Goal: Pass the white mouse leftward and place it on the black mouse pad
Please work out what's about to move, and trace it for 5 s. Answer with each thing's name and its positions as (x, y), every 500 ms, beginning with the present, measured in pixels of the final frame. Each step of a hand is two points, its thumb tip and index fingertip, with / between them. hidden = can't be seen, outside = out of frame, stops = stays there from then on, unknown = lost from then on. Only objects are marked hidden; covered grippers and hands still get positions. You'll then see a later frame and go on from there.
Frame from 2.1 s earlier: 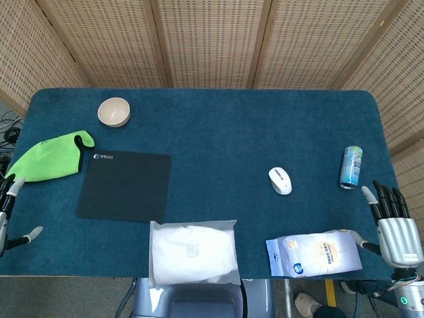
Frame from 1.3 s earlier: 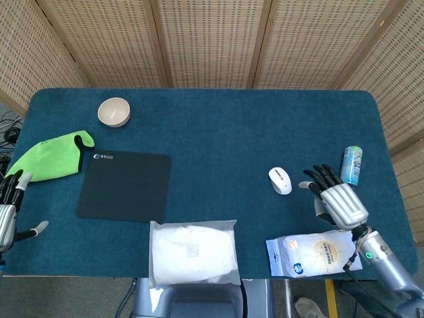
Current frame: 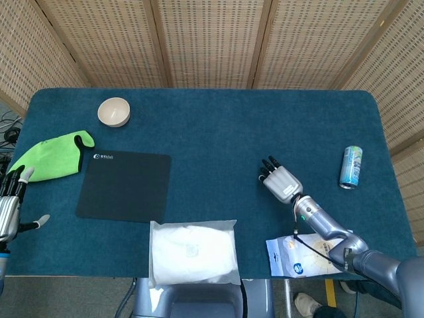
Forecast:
white computer mouse: hidden (293, 185) (299, 186) (299, 186) (299, 186) hidden (264, 180) (232, 186) (211, 193) stops
right robot hand: (269, 189)/(260, 179) (288, 190)/(279, 170) (303, 190)/(291, 164) (304, 201)/(283, 171) (294, 196)/(280, 178) (278, 193)/(267, 183) (254, 194)/(244, 191) (223, 200)/(213, 201) (202, 207)/(193, 207) (211, 201)/(196, 192) (275, 174)/(262, 153)

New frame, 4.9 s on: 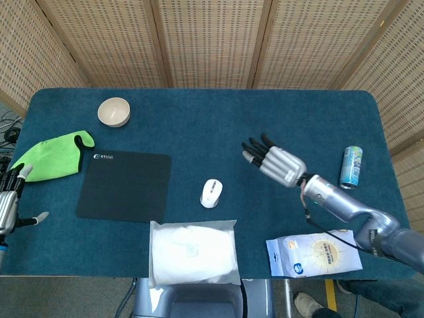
white computer mouse: (211, 193) (211, 193) (211, 193) (211, 193) hidden (211, 193) (209, 191) (201, 183) (158, 179) (130, 185) (125, 187)
left robot hand: (48, 213)/(32, 165) (66, 211)/(58, 161) (132, 206)/(143, 187) (177, 204)/(195, 199) (204, 204)/(222, 202) (214, 205)/(232, 204) (212, 203)/(225, 203) (203, 197)/(214, 196) (162, 193)/(172, 190) (135, 197)/(145, 194) (130, 199)/(140, 196)
right robot hand: (259, 168)/(243, 153) (340, 197)/(335, 152) (346, 212)/(352, 167) (354, 217)/(366, 170) (360, 216)/(373, 168) (362, 216)/(376, 169) (364, 217)/(379, 169) (362, 218)/(375, 170) (354, 220)/(365, 172) (348, 222)/(357, 173) (348, 221)/(358, 172)

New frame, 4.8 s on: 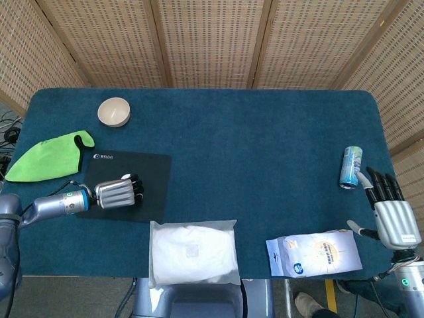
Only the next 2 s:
left robot hand: (132, 199)/(142, 197) (129, 198)/(138, 195) (132, 185)/(146, 177) (122, 172)/(135, 155) (73, 162)/(69, 122)

